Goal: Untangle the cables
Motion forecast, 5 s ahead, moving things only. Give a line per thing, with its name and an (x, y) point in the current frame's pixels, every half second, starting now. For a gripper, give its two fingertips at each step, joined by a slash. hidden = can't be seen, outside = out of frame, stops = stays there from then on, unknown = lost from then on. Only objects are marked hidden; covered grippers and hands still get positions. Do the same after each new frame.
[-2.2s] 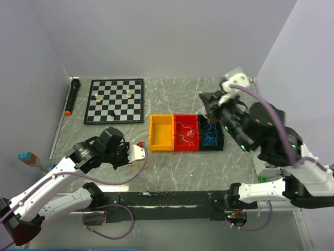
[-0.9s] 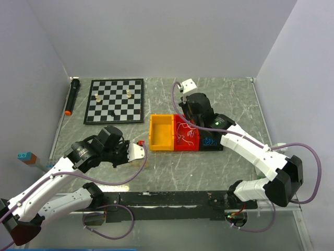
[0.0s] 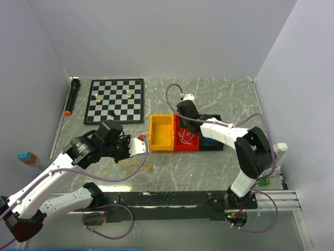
yellow cable: (138, 166) (138, 168) (134, 170) (134, 170) (135, 169) (137, 169) (137, 169) (140, 165) (142, 158) (132, 157) (137, 151)
robot's left gripper: (133, 151)/(133, 153) (131, 160)/(132, 165) (133, 166)/(134, 171) (134, 167)/(134, 169) (137, 165)/(137, 165) (137, 166)/(137, 166) (137, 167)/(137, 168) (139, 156)/(139, 156) (136, 144)/(136, 144) (130, 144)/(130, 144) (134, 138)/(134, 138)
robot's right gripper: (183, 122)/(183, 122) (177, 120)/(187, 119) (170, 145)/(178, 142) (166, 153)/(173, 149) (158, 158)/(166, 154) (153, 157)/(158, 155) (153, 158)/(155, 158) (155, 154)/(155, 154) (170, 146)/(170, 146) (193, 128)/(193, 128) (167, 145)/(172, 140)

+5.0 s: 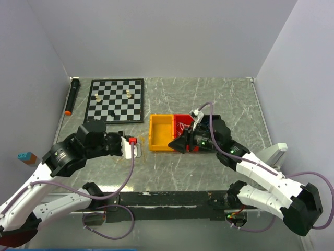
yellow cable: (137, 151) (141, 150) (142, 150) (142, 150) (145, 148) (174, 122) (204, 104) (214, 108) (209, 108) (194, 117) (181, 129)
robot's left gripper: (134, 138)/(134, 138) (138, 139)/(138, 139) (138, 140)/(138, 140) (139, 140)/(139, 140) (138, 140)/(138, 140) (135, 146)/(135, 146) (127, 155)/(127, 155) (108, 174)/(108, 174) (107, 169)/(106, 172) (127, 142)/(128, 163) (149, 115)/(157, 137)
robot's right gripper: (168, 144)/(173, 140) (155, 145)/(159, 139) (153, 144)/(157, 138) (151, 141)/(153, 138) (155, 139)/(155, 139) (198, 107)/(198, 107) (243, 83)/(243, 83) (283, 69)/(283, 69) (273, 69)/(273, 69) (216, 92)/(216, 92) (189, 110)/(189, 110)

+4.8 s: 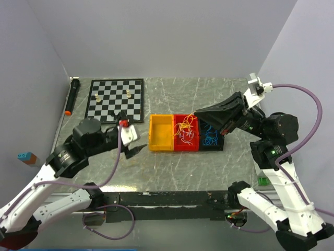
yellow cable: (183, 127) (177, 134) (177, 136) (172, 135) (171, 136) (176, 133) (190, 122) (162, 154) (163, 156) (158, 151) (156, 144)
robot's left gripper: (140, 121)/(148, 144) (164, 120)/(168, 141) (167, 121)/(168, 138) (170, 127)/(170, 142) (171, 133)/(171, 133) (160, 140)/(160, 140) (150, 149)/(150, 149) (138, 150)/(138, 150) (146, 136)/(146, 136) (146, 137)/(146, 137) (146, 133)/(146, 133)
robot's right gripper: (193, 109)/(193, 109) (184, 109)/(184, 109) (183, 111)/(183, 111) (179, 112)/(179, 112) (178, 112)/(178, 112) (205, 92)/(205, 92) (242, 75)/(242, 75) (265, 73)/(265, 73) (216, 87)/(217, 87) (173, 138)/(176, 128) (161, 158)/(161, 148)

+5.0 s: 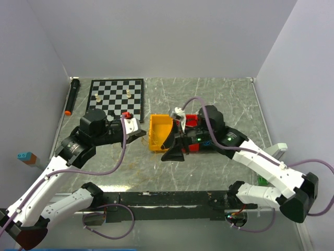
yellow cable: (156, 143) (161, 142) (175, 147) (169, 144) (167, 142) (169, 135) (170, 134) (174, 130) (182, 122) (187, 123) (204, 135)
robot's left gripper: (146, 133)/(146, 133) (146, 132)/(146, 132) (144, 125)/(148, 136) (150, 136)/(153, 148) (155, 132)/(155, 145) (158, 134)/(158, 142) (158, 128)/(159, 135) (156, 131)/(156, 131) (136, 116)/(136, 116) (110, 99)/(110, 99) (110, 109)/(124, 116)
robot's right gripper: (161, 158)/(161, 148) (161, 147)/(161, 147) (171, 142)/(171, 142) (172, 136)/(172, 136) (166, 135)/(166, 135) (163, 130)/(163, 130) (159, 130)/(159, 130) (164, 127)/(164, 127) (195, 112)/(195, 112) (204, 109)/(204, 109) (212, 108)/(212, 108)

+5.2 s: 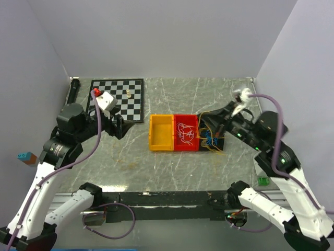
yellow cable: (209, 138) (189, 132) (184, 128) (184, 129) (181, 133) (178, 134) (177, 135) (179, 138) (182, 140) (179, 137) (180, 130)
robot's left gripper: (121, 109)/(134, 122) (154, 131)/(158, 144) (167, 135)/(169, 146) (164, 124)/(166, 135) (165, 128)/(165, 133) (166, 138)/(165, 140) (168, 140)/(168, 141) (164, 142)/(164, 142) (162, 136)/(162, 136) (161, 137)/(162, 149) (165, 153)/(165, 166)
robot's right gripper: (198, 113)/(198, 113) (186, 108)/(186, 108) (182, 101)/(182, 101) (180, 107)/(180, 107) (176, 113)/(176, 113) (172, 113)/(172, 113) (169, 113)/(169, 113) (176, 111)/(176, 111) (173, 122)/(173, 122) (172, 118)/(172, 118) (178, 101)/(178, 101)

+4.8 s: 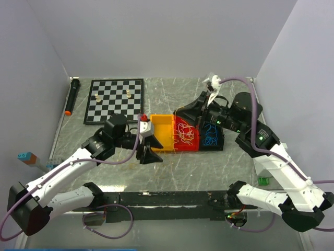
yellow cable: (178, 134) (182, 124) (171, 93) (166, 102) (165, 109) (164, 113) (159, 117) (159, 128) stops
robot's left gripper: (163, 148)/(163, 160) (172, 160)/(172, 161) (166, 117)/(166, 117) (168, 114)/(168, 114) (169, 121)/(169, 121) (166, 119)/(170, 133) (146, 121)/(152, 136) (135, 131)/(141, 144) (125, 136)/(132, 150) (124, 150)/(128, 167) (128, 159)/(127, 167)
robot's right gripper: (174, 112)/(174, 112) (181, 93)/(181, 93) (186, 86)/(186, 86) (171, 93)/(171, 93) (168, 88)/(168, 88) (160, 88)/(160, 88) (159, 97)/(159, 97) (156, 118)/(156, 118) (157, 126)/(157, 126) (154, 126)/(158, 126) (148, 114)/(157, 113)

